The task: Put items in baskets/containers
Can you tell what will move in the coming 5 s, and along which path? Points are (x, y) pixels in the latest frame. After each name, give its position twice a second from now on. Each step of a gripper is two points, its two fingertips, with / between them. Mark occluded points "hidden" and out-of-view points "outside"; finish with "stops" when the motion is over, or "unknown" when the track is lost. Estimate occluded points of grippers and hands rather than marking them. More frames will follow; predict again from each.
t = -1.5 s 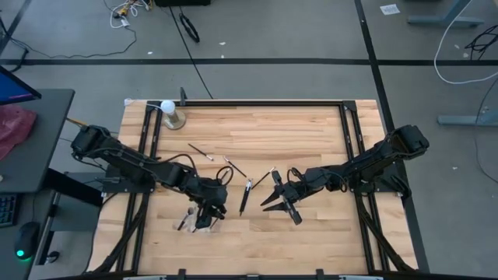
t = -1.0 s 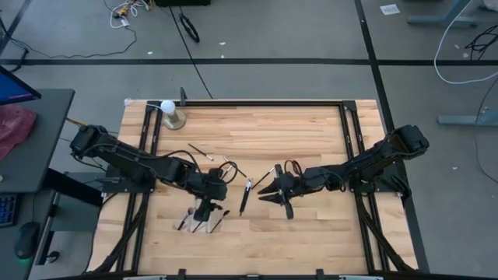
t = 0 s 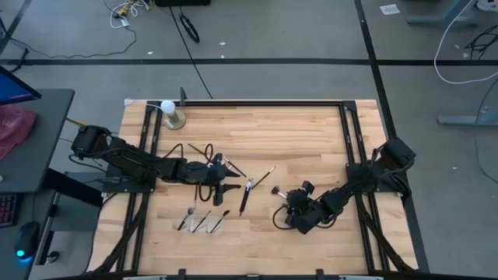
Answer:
makeup brush with large fluffy head: (286, 197) (279, 201) (272, 205) (266, 208) (260, 212) (251, 213) (240, 214) (210, 218) (189, 219) (185, 218) (185, 218)
robot's left gripper: (240, 176)/(241, 186) (241, 177)/(241, 187) (241, 177)/(241, 187) (243, 196)/(239, 207) (252, 210)/(246, 223) (255, 218)/(252, 225) (249, 216)/(249, 217) (212, 219)/(212, 220) (192, 218)/(191, 220) (190, 212)/(191, 215) (187, 205)/(188, 215)
robot's right gripper: (283, 203)/(287, 195) (285, 198)/(287, 195) (279, 198)/(279, 197) (264, 214)/(264, 213) (253, 217)/(253, 216) (252, 216)/(252, 215) (250, 211)/(248, 206) (248, 207)/(247, 198) stops

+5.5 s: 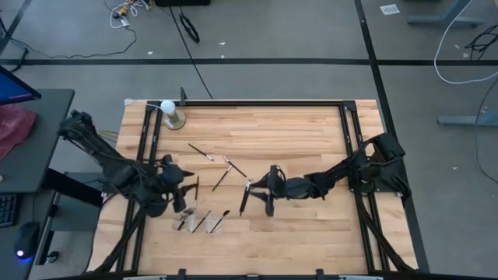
robot's left gripper: (195, 174)/(199, 183) (205, 165)/(210, 173) (213, 165)/(218, 173) stops
robot's right gripper: (248, 192)/(250, 186) (263, 182)/(269, 176) (265, 172)/(272, 168) (261, 164)/(267, 159) (267, 168)/(272, 162) (270, 170)/(270, 170) (263, 159)/(264, 159) (262, 176)/(266, 168) (263, 174)/(267, 169) (262, 176)/(264, 171) (268, 180)/(270, 172)

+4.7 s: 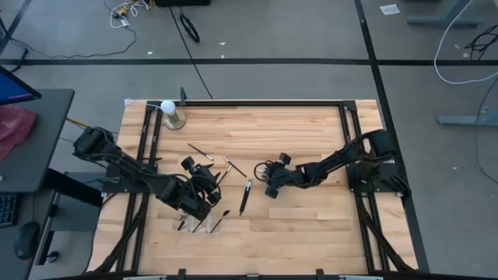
thin black makeup brush: (271, 174) (271, 173) (270, 176) (265, 184) (260, 191) (257, 197) (255, 199) (254, 201) (254, 202) (240, 207) (212, 218)
robot's left gripper: (214, 164)/(220, 172) (214, 164)/(220, 172) (214, 164)/(220, 172) (214, 165)/(220, 172) (224, 171)/(229, 180) (250, 190)/(251, 200) (253, 197)/(253, 208) (253, 198)/(253, 209) (253, 203)/(253, 204) (245, 202)/(245, 203) (206, 218)/(206, 220)
robot's right gripper: (264, 178)/(267, 171) (270, 178)/(272, 173) (270, 175)/(270, 172) (268, 173)/(268, 172) (261, 175)/(261, 175) (253, 206)/(253, 205) (254, 207)/(253, 207) (252, 202)/(251, 202) (253, 203)/(253, 202) (256, 192)/(255, 186) (262, 188)/(262, 179)

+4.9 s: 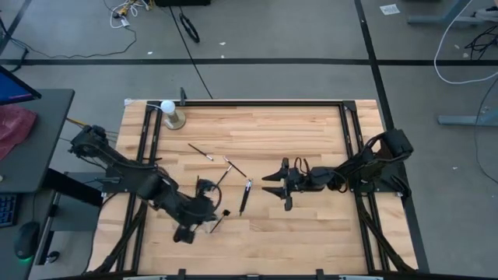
thin black makeup brush: (212, 218) (208, 220) (203, 222) stops
robot's left gripper: (215, 217)/(215, 218) (195, 220)/(194, 221) (196, 221)/(196, 222) (200, 218)/(200, 220) (208, 205)/(207, 215) (221, 170)/(223, 179) (226, 166)/(229, 174) (226, 171)/(229, 178) (225, 170)/(229, 176) (227, 172)/(227, 173) (231, 176)/(231, 177)
robot's right gripper: (262, 188)/(262, 179) (262, 187)/(262, 180) (262, 187)/(262, 180) (262, 187)/(262, 180) (262, 187)/(262, 180) (261, 189)/(262, 182) (254, 180)/(257, 171) stops

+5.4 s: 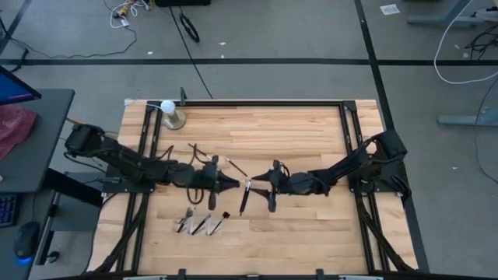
thin black makeup brush: (237, 184) (240, 183) (240, 184) (238, 187) (240, 187) (240, 187) (229, 206) (217, 218) (212, 215) (213, 219) (215, 224)
robot's left gripper: (240, 183)/(240, 184) (243, 181)/(243, 182) (243, 180)/(243, 181) (243, 181)/(242, 188) (242, 182)/(242, 191) (243, 186)/(243, 187) (237, 211)/(237, 212) (220, 212)/(220, 212) (218, 209)/(218, 210) (217, 208)/(218, 214) (220, 192)/(221, 201)
robot's right gripper: (250, 189)/(252, 179) (228, 192)/(230, 181) (225, 184)/(226, 179) (228, 189)/(228, 188) (233, 188)/(233, 188) (234, 190)/(235, 188) (241, 192)/(243, 183) stops

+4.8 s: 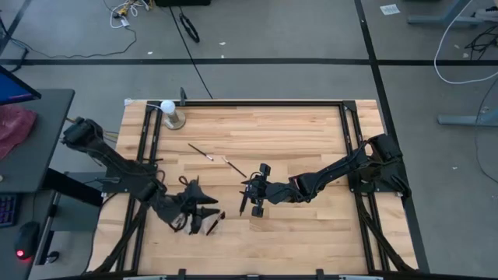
thin black makeup brush: (201, 152) (201, 152) (201, 152) (203, 153) (206, 155) (211, 157) (220, 161) (223, 172) (222, 191) stops
thin black makeup brush: (244, 197) (244, 197) (244, 197) (244, 197) (244, 197) (238, 200) (226, 208) (226, 209) (226, 209) (224, 204) (247, 202)
thin black makeup brush: (247, 195) (247, 195) (247, 195) (247, 195) (247, 195) (249, 197) (257, 200) (267, 206) (278, 212) (287, 217) (295, 224)
robot's left gripper: (219, 202)/(220, 210) (218, 173)/(219, 182) (209, 155)/(208, 166) (207, 152)/(207, 158) (212, 156)/(212, 156) (221, 155)/(221, 155) (226, 160)/(226, 160) (228, 173)/(228, 173) (225, 191)/(225, 191) stops
robot's right gripper: (240, 191)/(242, 183) (240, 190)/(241, 182) (240, 189)/(241, 181) (240, 189)/(241, 181) (240, 189)/(241, 181) (243, 190)/(245, 182) (247, 195)/(248, 187) (240, 205)/(240, 196) (227, 211)/(227, 203) (228, 200)/(228, 199) (234, 182)/(234, 182)

